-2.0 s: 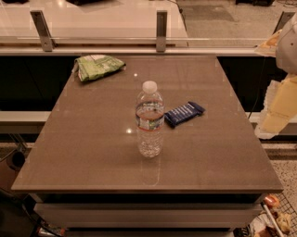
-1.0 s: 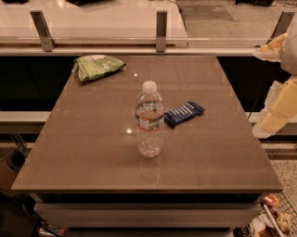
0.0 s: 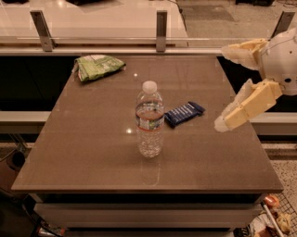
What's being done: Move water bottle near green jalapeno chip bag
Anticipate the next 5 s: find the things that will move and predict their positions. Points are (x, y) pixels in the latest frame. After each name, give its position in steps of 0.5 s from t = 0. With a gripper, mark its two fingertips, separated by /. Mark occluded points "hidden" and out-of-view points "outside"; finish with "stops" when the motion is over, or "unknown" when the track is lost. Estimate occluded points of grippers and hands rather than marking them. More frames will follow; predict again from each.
clear plastic water bottle: (149, 121) (149, 121) (149, 121) (149, 121) (149, 121) (149, 121) (149, 121) (149, 121) (147, 123) (145, 124) (144, 124)
robot gripper with yellow fingers: (217, 126)/(222, 50) (188, 121)/(195, 51) (164, 121)/(173, 56) (155, 129)/(167, 66) (146, 134)/(161, 72) (138, 139)/(156, 76) (133, 145)/(153, 81) (130, 145)/(145, 87) (127, 135)/(139, 92) (124, 126)/(133, 97) (123, 121)/(129, 98)

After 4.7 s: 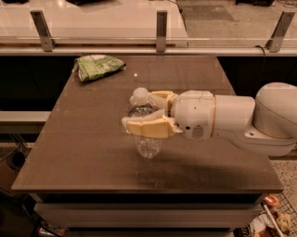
clear plastic water bottle: (145, 125) (143, 123) (147, 103) (150, 75) (147, 46) (139, 42) (135, 39) (131, 37) (127, 37) (124, 40) (123, 45)
robot gripper with yellow fingers: (123, 123)/(131, 99) (122, 121)/(129, 98) (125, 98)/(133, 77) (128, 65)/(137, 47) (126, 32)/(134, 19) (118, 27)/(128, 16) (115, 25)/(124, 15) (112, 24)/(121, 15) (108, 25)/(116, 16) (105, 29)/(113, 19) (105, 35)/(113, 25)

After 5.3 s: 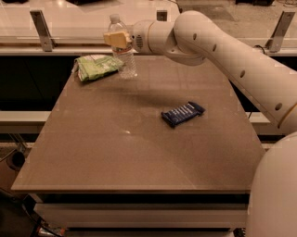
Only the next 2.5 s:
robot gripper with yellow fingers: (104, 37)/(113, 28) (106, 40)/(114, 31) (108, 42)/(116, 33) (110, 42)/(117, 33) (108, 42)/(116, 33) (105, 42)/(115, 32)

